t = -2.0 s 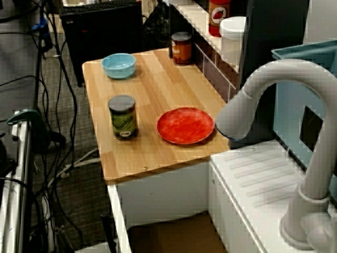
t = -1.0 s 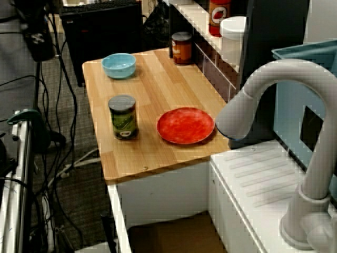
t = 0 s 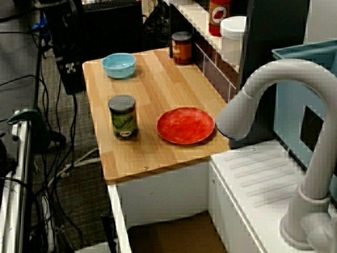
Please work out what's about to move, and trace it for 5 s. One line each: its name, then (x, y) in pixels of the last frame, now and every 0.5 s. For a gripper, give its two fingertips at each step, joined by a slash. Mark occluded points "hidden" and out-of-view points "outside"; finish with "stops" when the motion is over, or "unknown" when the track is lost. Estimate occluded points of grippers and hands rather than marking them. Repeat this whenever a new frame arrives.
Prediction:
green-labelled jar with grey lid: (124, 118) (124, 118) (124, 118) (124, 118) (124, 118) (124, 118) (124, 118) (124, 118) (124, 118) (123, 115) (123, 106)
black robot gripper: (76, 92)/(75, 90) (77, 107)/(76, 104) (87, 118)/(86, 114) (90, 109)/(88, 106) (90, 109)/(88, 106) (106, 137)/(105, 134) (115, 159)/(113, 156) (122, 172)/(120, 168) (131, 163)/(130, 160) (126, 154)/(125, 152) (131, 132)/(130, 129)

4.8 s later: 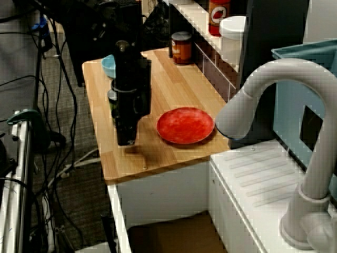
green-labelled jar with grey lid: (123, 109) (122, 102) (116, 94) (113, 91) (113, 91) (113, 91) (113, 91) (113, 91) (113, 91) (116, 90) (130, 86)
black robot gripper: (126, 144)/(125, 142) (136, 116)/(134, 114) (134, 99)/(132, 97) (133, 88)/(132, 87) (134, 82)/(132, 80) (131, 75)/(129, 74) (114, 66)/(112, 65) (95, 62)/(94, 60) (78, 74)/(77, 72) (86, 87)/(85, 85) (105, 87)/(103, 85)

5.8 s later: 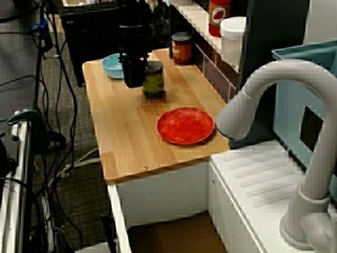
green-labelled jar with grey lid: (153, 80) (153, 79) (153, 79) (153, 82) (152, 86) (151, 90) (150, 94) (149, 98) stops
black robot gripper: (135, 87)/(133, 86) (136, 79)/(134, 78) (136, 70)/(134, 70) (140, 71)/(137, 71) (145, 78)/(143, 77) (151, 84)/(148, 84) (153, 89)/(147, 89) (148, 90)/(137, 90) (143, 87)/(128, 86) (139, 79)/(123, 77) (148, 74)/(131, 73)

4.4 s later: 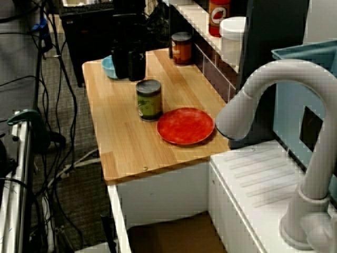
green-labelled jar with grey lid: (149, 100) (149, 100) (149, 100) (149, 101) (151, 102) (153, 103) (150, 102) (145, 100) (138, 96) stops
black robot gripper: (137, 80)/(122, 78) (147, 75)/(130, 74) (152, 72)/(134, 71) (154, 85)/(137, 81) (156, 96)/(137, 90) (158, 101)/(139, 94) (154, 99)/(135, 93) (148, 94)/(129, 88) (140, 84)/(122, 80) (138, 71)/(121, 69) (131, 59)/(115, 58)

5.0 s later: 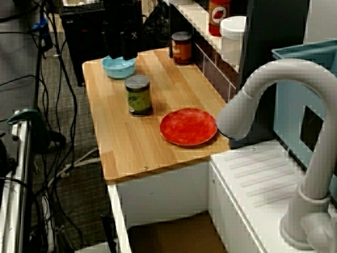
light blue bowl: (119, 66) (119, 66) (119, 66) (119, 66) (119, 66) (118, 62) (116, 58) (120, 50) (127, 46) (122, 57) (118, 71)
black robot gripper: (131, 59)/(115, 58) (127, 60)/(113, 57) (126, 66)/(112, 60) (126, 73)/(113, 64) (125, 80)/(113, 69) (124, 72)/(116, 64) (124, 65)/(119, 60) (127, 56)/(125, 53) (133, 55)/(132, 52) (126, 69)/(125, 65) (122, 83)/(121, 79)

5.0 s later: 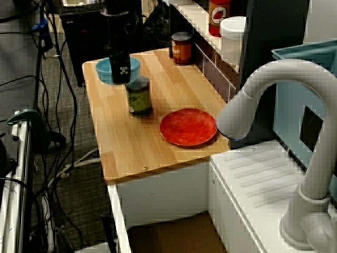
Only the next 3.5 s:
light blue bowl: (118, 71) (122, 71) (127, 71) (131, 72) stops
black robot gripper: (122, 83)/(121, 79) (126, 85)/(125, 80) (132, 85)/(131, 80) (138, 85)/(134, 79) (141, 86)/(132, 74) (138, 74)/(129, 63) (122, 59)/(118, 50) (102, 47)/(100, 38)

